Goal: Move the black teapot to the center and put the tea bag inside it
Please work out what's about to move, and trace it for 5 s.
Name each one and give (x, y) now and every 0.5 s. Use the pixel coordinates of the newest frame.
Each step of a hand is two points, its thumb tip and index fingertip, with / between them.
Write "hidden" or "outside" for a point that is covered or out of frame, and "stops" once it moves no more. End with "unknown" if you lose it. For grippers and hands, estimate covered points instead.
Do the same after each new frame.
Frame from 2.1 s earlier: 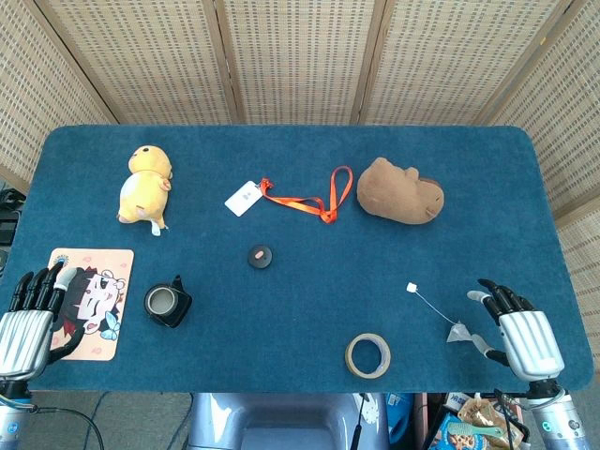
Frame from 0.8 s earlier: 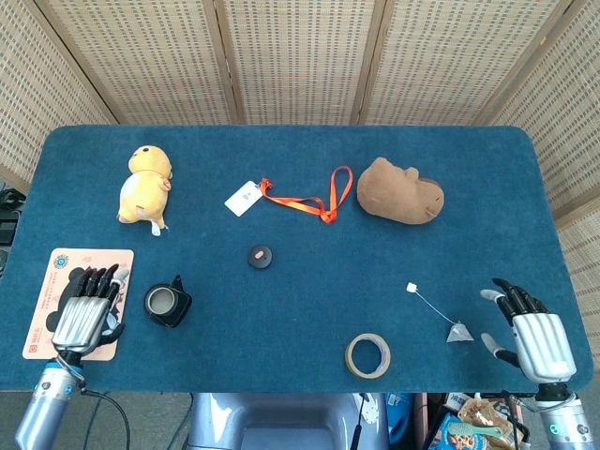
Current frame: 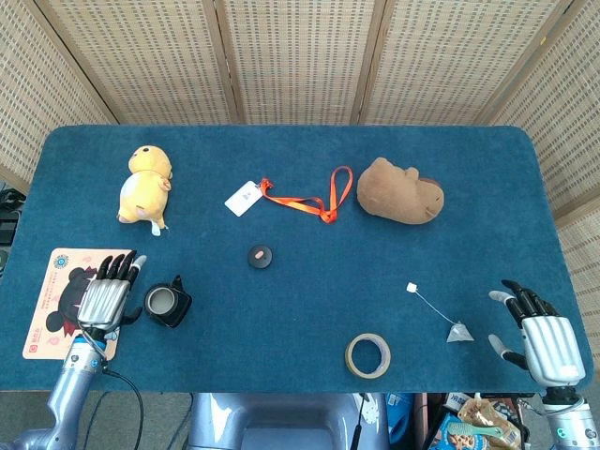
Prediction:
black teapot: (168, 303) (174, 302) (185, 302) (193, 304) (196, 306) (196, 306) (196, 306) (196, 306) (191, 306) (182, 305) (178, 304)
left robot hand: (141, 308)/(145, 256) (150, 301)/(156, 250) (166, 289)/(174, 239) (170, 290)/(181, 239) (177, 304)/(197, 254) (194, 314)/(217, 270) (207, 319)/(220, 284) (215, 332)/(219, 306) (204, 343)/(206, 319) (183, 343)/(188, 315) (168, 338)/(178, 301)
right robot hand: (490, 336)/(489, 293) (493, 336)/(493, 294) (496, 337)/(497, 294) (496, 338)/(497, 295) (497, 339)/(498, 297) stops

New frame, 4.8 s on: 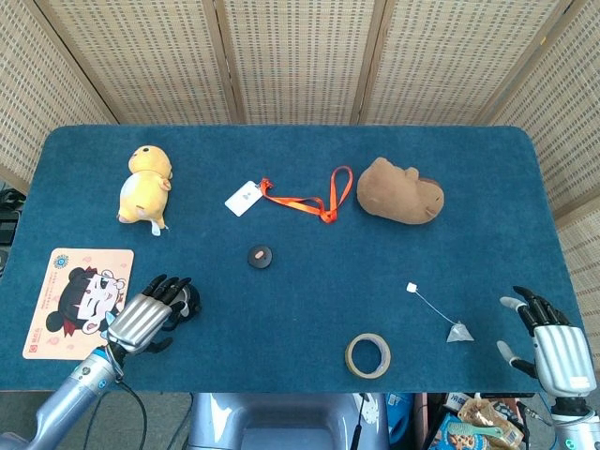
black teapot: (178, 304) (177, 304) (177, 304) (177, 304) (178, 304) (176, 303) (174, 302) (174, 301) (192, 305) (204, 299) (240, 278)
left robot hand: (172, 339)/(182, 306) (163, 336)/(174, 295) (160, 332)/(176, 286) (164, 330)/(182, 280) (172, 321)/(186, 291) (171, 312)/(177, 298) (162, 309)/(166, 301) (169, 306)/(170, 298) (178, 297)/(183, 286) (202, 286)/(207, 274) (240, 267)/(247, 257)

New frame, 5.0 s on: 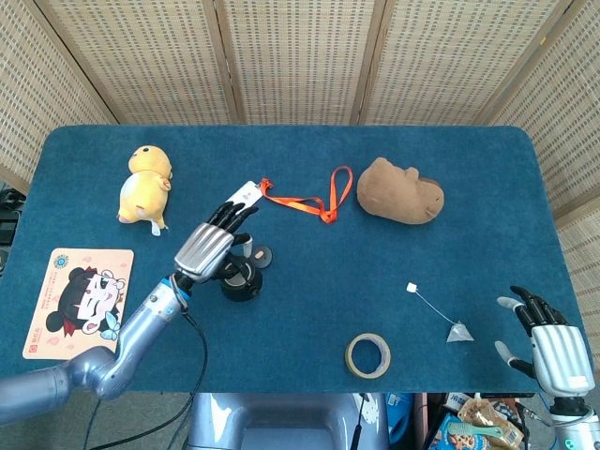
black teapot: (240, 278) (295, 264) (329, 269) (337, 266) stops
left robot hand: (240, 267)/(247, 257) (292, 254)/(297, 246) (326, 256)/(331, 248) (337, 252)/(341, 245) (341, 254)/(349, 241) (345, 257)/(364, 223) (329, 254)/(354, 210) (263, 249)/(284, 199) (184, 268)/(195, 215) (105, 305)/(100, 248) (75, 319)/(66, 260)
right robot hand: (496, 342)/(498, 300) (494, 337)/(494, 294) (496, 335)/(496, 293) (498, 335)/(497, 293) (499, 337)/(498, 294) (499, 336)/(499, 294) (498, 334)/(498, 291) (494, 329)/(492, 286) (486, 322)/(484, 279) (472, 317)/(468, 275) (449, 307)/(442, 267)

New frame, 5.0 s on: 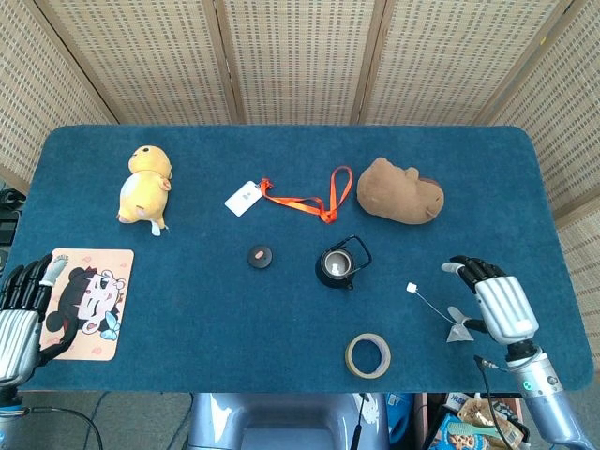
left robot hand: (75, 319)/(66, 260) (74, 310)/(62, 254) (70, 311)/(58, 249) (76, 305)/(65, 246) (78, 304)/(68, 246) (78, 304)/(67, 247) (76, 305)/(66, 247) stops
right robot hand: (449, 307)/(442, 267) (431, 296)/(422, 257) (421, 291)/(412, 265) (416, 290)/(413, 273) (417, 291)/(415, 277) (414, 292)/(412, 280) (413, 292)/(412, 281) (413, 292)/(411, 282) (412, 291)/(411, 283) stops

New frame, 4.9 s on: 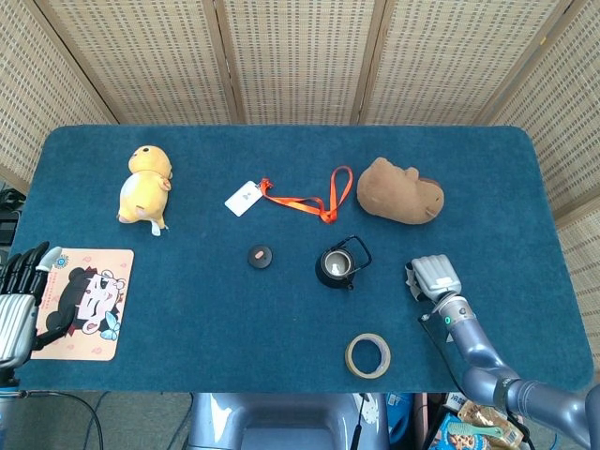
pyramid tea bag with string and tag: (456, 329) (456, 329) (452, 326) (439, 312) (419, 293) (394, 273) (380, 263) (369, 266) (350, 263) (340, 264) (340, 262)
right robot hand: (412, 287)/(409, 282) (413, 284)/(412, 279) (414, 279)/(412, 275) (418, 272)/(416, 267) (415, 265)/(413, 260) (407, 255)/(404, 250) (397, 244)/(394, 240) (379, 243)/(376, 238) (358, 247)/(354, 243) (344, 247)/(341, 243) (346, 249)/(342, 244)

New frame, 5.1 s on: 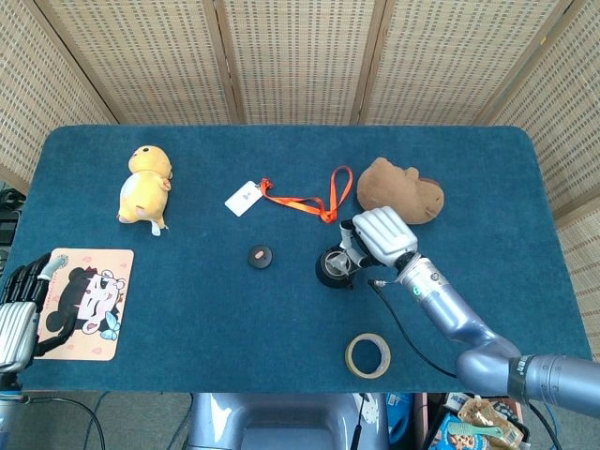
right robot hand: (347, 249)/(343, 245) (356, 268)/(352, 263) (359, 281)/(353, 274) (364, 287)/(354, 274) (361, 290)/(348, 268) (358, 291)/(342, 263) (361, 287)/(345, 261) (360, 286)/(343, 261) (357, 283)/(339, 259) (362, 278)/(347, 257) (382, 265)/(365, 238)

